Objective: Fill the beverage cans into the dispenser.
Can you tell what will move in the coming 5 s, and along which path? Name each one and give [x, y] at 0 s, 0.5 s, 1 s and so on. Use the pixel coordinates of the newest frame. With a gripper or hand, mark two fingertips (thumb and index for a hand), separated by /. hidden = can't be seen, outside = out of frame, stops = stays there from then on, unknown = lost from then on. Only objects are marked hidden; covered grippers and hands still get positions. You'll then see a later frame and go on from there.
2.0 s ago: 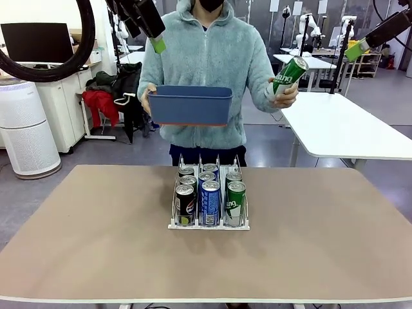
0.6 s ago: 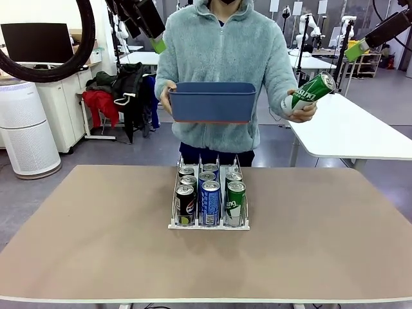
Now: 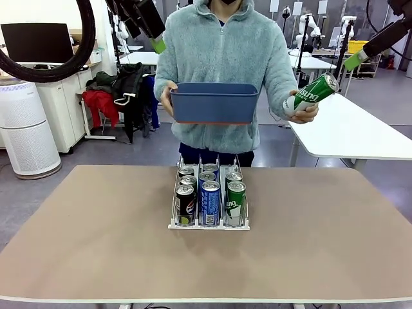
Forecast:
robot's right gripper: [352, 62]/[345, 67] [354, 70]/[347, 75] [349, 78]/[342, 81] [340, 78]/[335, 81] [331, 82]/[327, 85] [324, 87]/[320, 88] [322, 88]/[319, 90] stops

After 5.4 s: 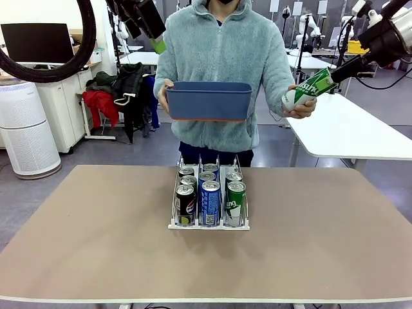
green and white soda can: [309, 90] [308, 91] [308, 91] [308, 91] [300, 117] [286, 151] [271, 164] [272, 166] [263, 180] [254, 195] [250, 202]
blue plastic bin: [209, 101] [207, 102] [203, 109] [205, 104] [221, 104] [225, 105] stops
hand on the left: [173, 85]/[168, 106] [171, 88]/[166, 108] [166, 95]/[162, 118] [168, 89]/[165, 112] [185, 89]/[182, 111] [189, 91]/[186, 112] stops
hand on the right: [290, 87]/[306, 104] [290, 71]/[329, 109] [300, 106]/[328, 134] [293, 115]/[303, 138] [268, 94]/[269, 120] [263, 91]/[262, 117] [266, 93]/[265, 118] [265, 93]/[264, 118] [263, 91]/[262, 117] stops
robot's right gripper: [319, 87]/[316, 89] [319, 87]/[316, 90] [319, 87]/[316, 90] [319, 88]/[316, 90] [311, 107]/[310, 110] [295, 140]/[294, 146] [280, 154]/[275, 162] [281, 157]/[276, 165] [273, 169]/[265, 179] [263, 185]/[255, 196] [260, 193]/[252, 204]

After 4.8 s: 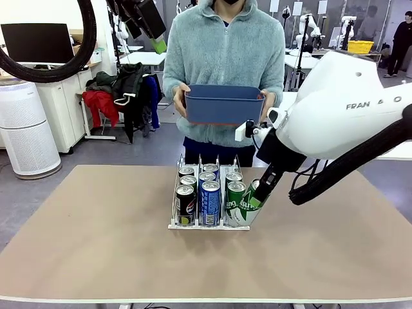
green and white soda can: [250, 202] [250, 203] [252, 202] [247, 198] [241, 195] [234, 192] [232, 188] [231, 190] [233, 191] [234, 194] [234, 198]
green and white soda can: [235, 203] [235, 203] [235, 203] [232, 201] [230, 198] [228, 195] [226, 191] stops
green and white soda can: [233, 192] [233, 192] [233, 192] [233, 190] [233, 188] [233, 186] [233, 183] stops
robot's right gripper: [261, 193]/[253, 204] [260, 194]/[252, 205] [260, 194]/[253, 204] [254, 186]/[247, 195] [247, 184]/[240, 192] [237, 181]/[230, 190] [231, 176]/[224, 185] [229, 176]/[221, 184] [236, 180]/[228, 188] [236, 181]/[229, 189] [235, 189]/[229, 196]

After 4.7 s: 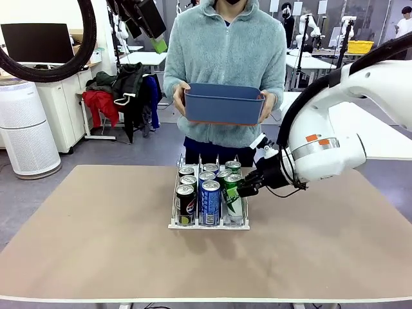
robot's right gripper: [235, 186]/[229, 193] [235, 189]/[229, 196] [236, 188]/[229, 197] [239, 187]/[230, 198] [245, 180]/[235, 189] [245, 180]/[235, 189] [248, 172]/[238, 181] [274, 122]/[270, 124] [286, 63]/[281, 59] [299, 25]/[291, 26] [304, 22]/[295, 27]

